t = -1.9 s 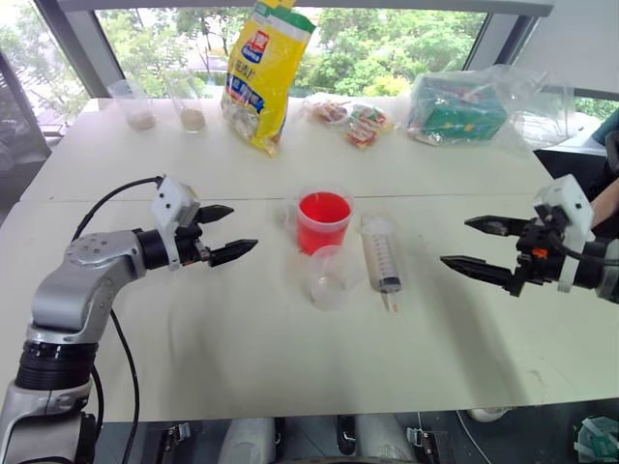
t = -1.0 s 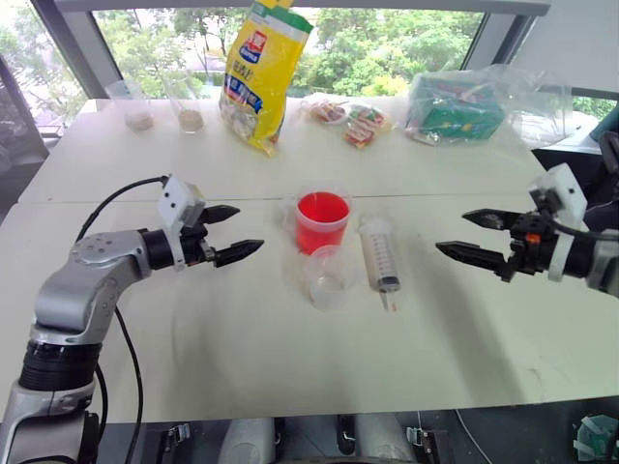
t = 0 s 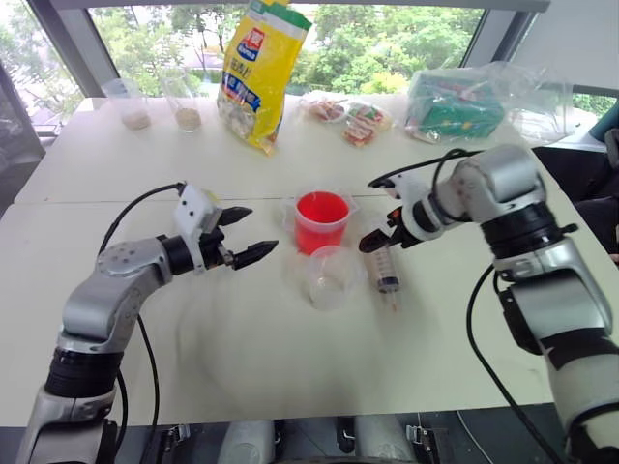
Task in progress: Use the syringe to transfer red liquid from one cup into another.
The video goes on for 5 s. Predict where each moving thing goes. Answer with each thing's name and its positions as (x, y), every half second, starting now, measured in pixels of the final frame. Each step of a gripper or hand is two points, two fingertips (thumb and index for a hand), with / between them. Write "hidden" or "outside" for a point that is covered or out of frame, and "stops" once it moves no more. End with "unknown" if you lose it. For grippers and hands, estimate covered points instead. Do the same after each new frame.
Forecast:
clear plastic syringe: (380, 255) (385, 251) (406, 201) (392, 115) (330, 140) (312, 174) (311, 178) (311, 176) (313, 176) stops
left gripper: (253, 211)/(279, 242) (250, 213)/(276, 243) (246, 196)/(273, 227) (250, 160)/(275, 194) (256, 150)/(279, 186) (288, 126)/(312, 166) (307, 128)/(329, 169) (300, 135)/(319, 177) (310, 132)/(331, 173) (323, 134)/(333, 147) (327, 136)/(334, 141)
right gripper: (372, 248)/(360, 247) (377, 252)/(365, 248) (400, 202)/(386, 197) (400, 103)/(370, 101) (340, 124)/(308, 132) (321, 158)/(293, 174) (320, 161)/(293, 179) (319, 159)/(293, 177) (321, 159)/(294, 177) stops
bystander's hand: outside (609, 238)/(600, 254) outside (609, 232)/(594, 241) stops

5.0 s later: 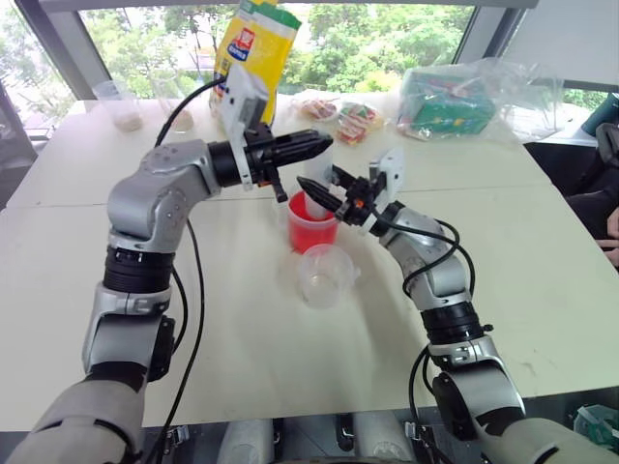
clear plastic syringe: (317, 178) (319, 171) (320, 166) (321, 161) (313, 155) (319, 139) (337, 141) (331, 198) (325, 202) stops
left gripper: (327, 136)/(334, 141) (330, 126)/(336, 130) (331, 118)/(338, 124) (333, 111)/(339, 117) (302, 121)/(317, 150) (274, 129)/(294, 165) (262, 112)/(283, 145) (285, 121)/(299, 158) (309, 108)/(325, 143) (320, 123)/(331, 142) (329, 134)/(336, 141)
right gripper: (324, 162)/(297, 178) (326, 160)/(297, 173) (326, 160)/(298, 173) (327, 160)/(299, 173) (321, 151)/(292, 165) (327, 137)/(295, 151) (343, 140)/(308, 160) (336, 193)/(308, 210) (330, 197)/(301, 217) stops
bystander's hand: (611, 235)/(598, 242) (612, 235)/(598, 242) (613, 235)/(599, 243) (613, 236)/(601, 244) (613, 171)/(607, 181) (612, 147)/(604, 153) (613, 147)/(605, 152) (612, 145)/(605, 151) (611, 147)/(603, 152) (611, 144)/(603, 150) (610, 141)/(602, 148)

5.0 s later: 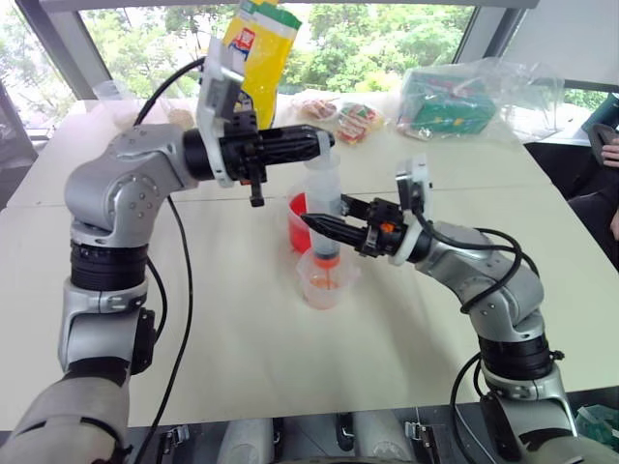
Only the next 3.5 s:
clear plastic syringe: (324, 204) (322, 206) (320, 210) (319, 215) (362, 183) (405, 151) (399, 227) (391, 243)
left gripper: (329, 134)/(336, 141) (327, 142)/(333, 149) (325, 146)/(331, 152) (319, 130)/(332, 160) (294, 152)/(309, 184) (270, 174)/(286, 208) (278, 188)/(294, 225) (281, 204)/(297, 241)
right gripper: (329, 196)/(300, 216) (327, 191)/(298, 211) (325, 194)/(296, 213) (324, 198)/(296, 218) (366, 170)/(341, 180) (408, 141)/(386, 141) (397, 218)/(380, 217) (395, 246)/(378, 240)

